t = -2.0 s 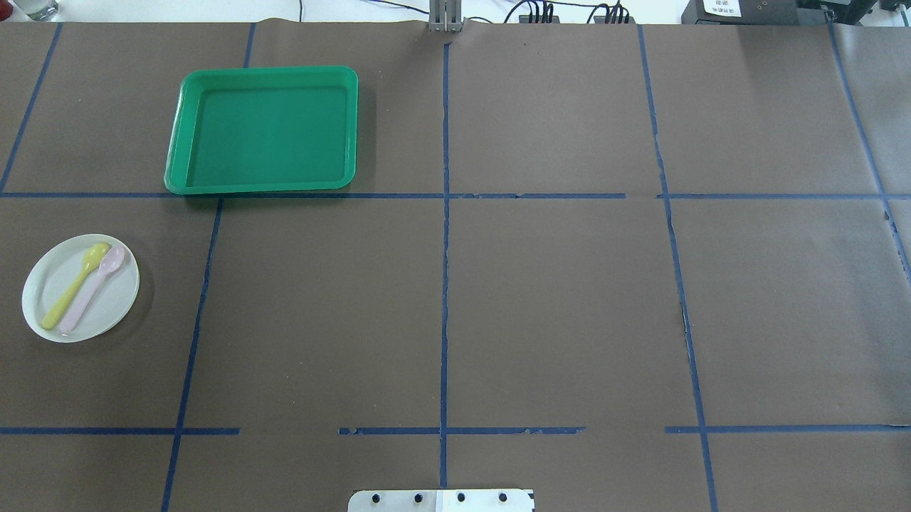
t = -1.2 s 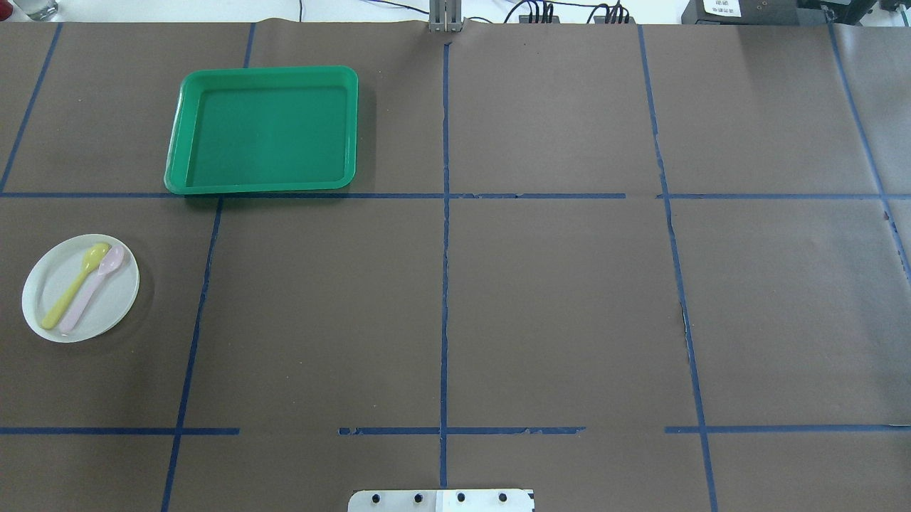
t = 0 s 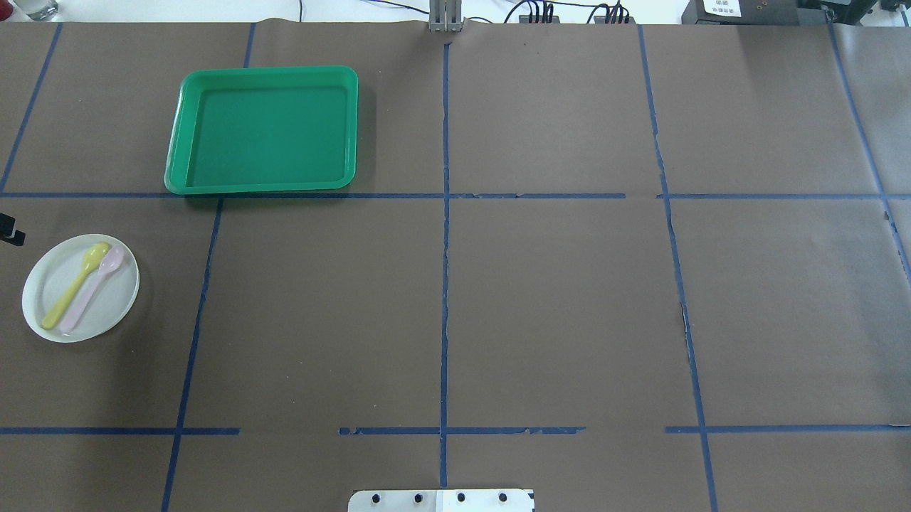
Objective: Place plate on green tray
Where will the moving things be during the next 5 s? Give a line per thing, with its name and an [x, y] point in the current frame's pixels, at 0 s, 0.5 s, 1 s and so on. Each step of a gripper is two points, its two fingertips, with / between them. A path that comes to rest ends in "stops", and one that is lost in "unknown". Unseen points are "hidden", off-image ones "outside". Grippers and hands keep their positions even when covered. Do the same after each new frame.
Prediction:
white plate: [81, 287] [81, 287] [81, 287] [82, 291] [83, 294] [83, 297] [73, 291] [148, 186] [204, 134] [239, 115] [252, 117]
yellow plastic spoon: [77, 283] [77, 283] [77, 283] [79, 287] [81, 291] [82, 294] [73, 289] [143, 187] [198, 136] [234, 118] [245, 121]
pink plastic spoon: [93, 287] [93, 287] [93, 287] [95, 291] [98, 295] [100, 298] [92, 291] [163, 185] [218, 130] [252, 111] [265, 112]
robot's left gripper: outside/[20, 238] outside/[42, 260] [8, 271]/[56, 270] [26, 273]/[52, 273] [39, 275]/[41, 275] [34, 287]/[35, 287] [26, 277]/[27, 277] [92, 188]/[93, 188] [152, 146]/[153, 146] [193, 138]/[194, 137] [209, 142]/[210, 141]

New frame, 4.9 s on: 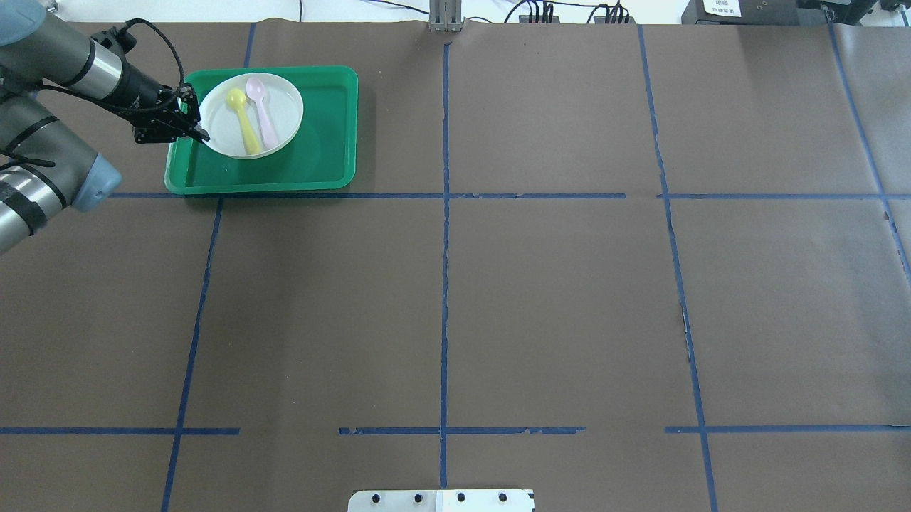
white plate: [251, 115] [261, 124] [265, 129] stops
yellow plastic spoon: [243, 119] [253, 127] [258, 133] stops
pink plastic spoon: [263, 111] [273, 120] [279, 125] stops
robot's left gripper: [207, 141]/[208, 140] [214, 147]/[217, 145] [198, 156]/[226, 135] [169, 143]/[208, 119] [91, 100]/[140, 88] outside/[0, 85] outside outside outside outside outside

